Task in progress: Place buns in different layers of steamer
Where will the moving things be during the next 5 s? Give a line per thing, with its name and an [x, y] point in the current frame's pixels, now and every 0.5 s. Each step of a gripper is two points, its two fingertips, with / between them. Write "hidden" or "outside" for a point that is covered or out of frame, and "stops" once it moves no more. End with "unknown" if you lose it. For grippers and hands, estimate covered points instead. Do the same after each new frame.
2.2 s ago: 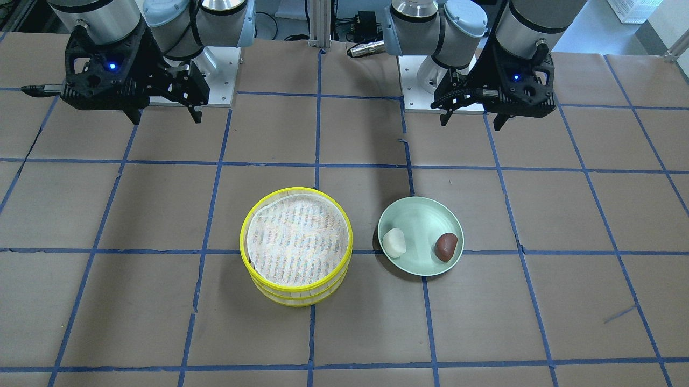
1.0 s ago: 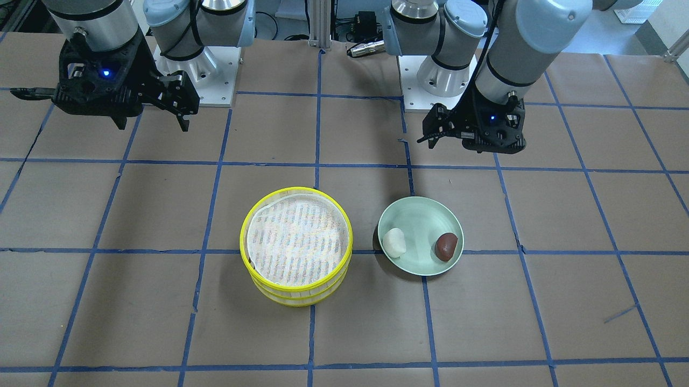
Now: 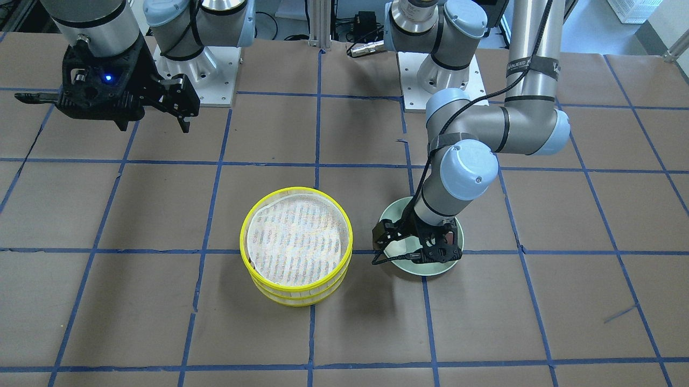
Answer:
white bun: [394, 243] hidden hidden hidden hidden hidden [439, 182] stops
yellow slatted steamer layer: [298, 256] [298, 256] [298, 256] [298, 256] [298, 256] [298, 256] [298, 256] [298, 256] [298, 257] [299, 265] [301, 274]
robot's left gripper: [418, 241]/[381, 244] [408, 243]/[376, 246] [398, 245]/[392, 246] [394, 239]/[390, 239] [406, 230]/[402, 230] [433, 193]/[431, 193] [441, 176]/[438, 176] stops
robot's right gripper: [185, 130]/[129, 128] [186, 130]/[130, 128] [186, 129]/[130, 128] [186, 129]/[130, 127] [187, 129]/[130, 128] [190, 153]/[134, 152] [236, 223]/[186, 225] [264, 245]/[219, 242] [260, 244]/[226, 241] [247, 241]/[238, 240] [242, 235]/[238, 234]

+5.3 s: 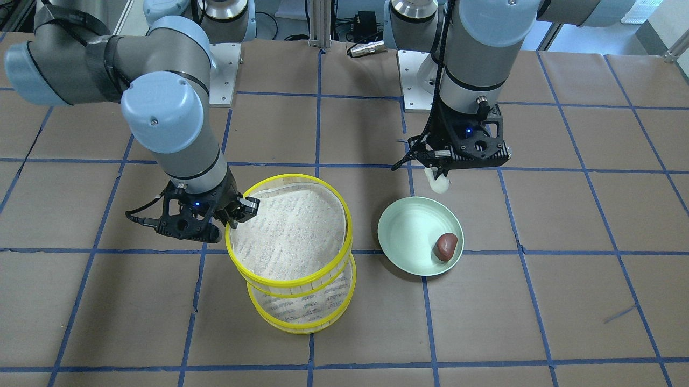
white bun: [438, 181] [421, 201] hidden hidden hidden hidden hidden [324, 281] stops
yellow steamer layer with cloth liner: [289, 234] [267, 234] [229, 234] [190, 234] [151, 234] [149, 234] [151, 235] [152, 235] [183, 241] [231, 249] [266, 255]
robot's left gripper: [438, 178]/[435, 178] [415, 208]/[412, 208] [359, 242]/[357, 242] [321, 260]/[314, 261] [334, 253]/[296, 262] [339, 253]/[300, 262] [341, 251]/[302, 260] [360, 257]/[318, 261] [405, 268]/[362, 269] [435, 270]/[394, 268] [459, 267]/[418, 263]
robot's right gripper: [234, 223]/[230, 222] [203, 220]/[198, 219] [153, 221]/[149, 220] [107, 222]/[102, 221] [91, 222]/[86, 221] [94, 222]/[89, 221] [93, 222]/[89, 221] [94, 222]/[89, 221] [106, 222]/[101, 222] [163, 228]/[158, 227] [220, 236]/[216, 235]

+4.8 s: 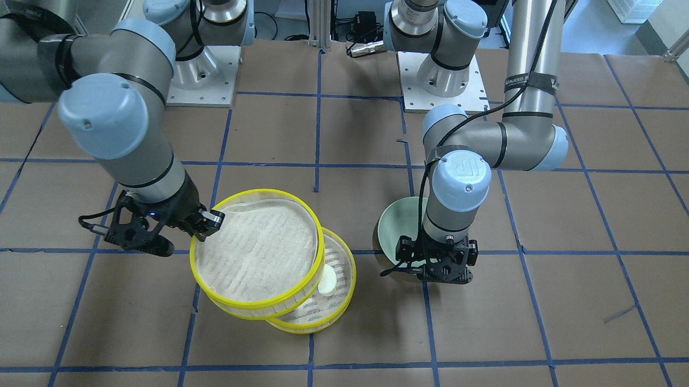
brown bun: hidden hidden hidden hidden hidden hidden hidden [446, 246] hidden hidden [308, 255]
yellow steamer layer with cloth liner: [257, 254] [276, 257] [286, 263] [292, 264] [297, 265] stops
robot's left gripper: [450, 269]/[409, 266] [467, 261]/[427, 258] [470, 257]/[430, 255] [464, 255]/[425, 252] [464, 249]/[425, 247] [463, 247]/[425, 245] [461, 243]/[425, 242] [447, 245]/[438, 245] [451, 252]/[447, 252] [397, 242]/[393, 242] [323, 243]/[319, 243]
robot's right gripper: [201, 235]/[196, 234] [227, 240]/[222, 239] [236, 244]/[231, 243] [244, 245]/[240, 243] [248, 244]/[244, 243] [249, 247]/[245, 245] [250, 249]/[246, 248] [253, 249]/[239, 245] [233, 235]/[189, 225] [184, 183]/[131, 173] [178, 155]/[122, 151]

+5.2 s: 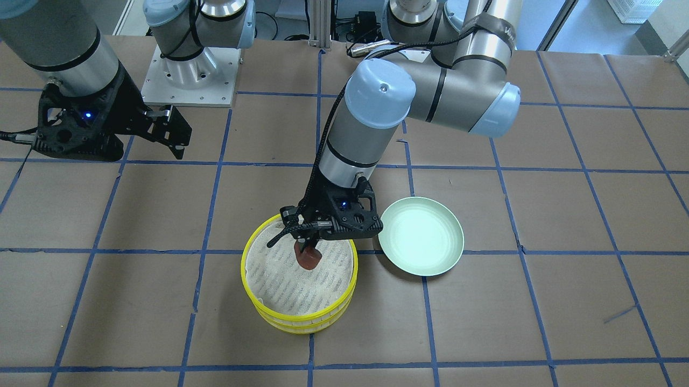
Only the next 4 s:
robot's left gripper: [307, 248]/[302, 249] [316, 246]/[275, 249] [320, 244]/[274, 246] [325, 243]/[278, 240] [410, 223]/[361, 210] [479, 149]/[429, 141] [482, 135]/[433, 128] [496, 127]/[446, 123] [498, 125]/[448, 121]

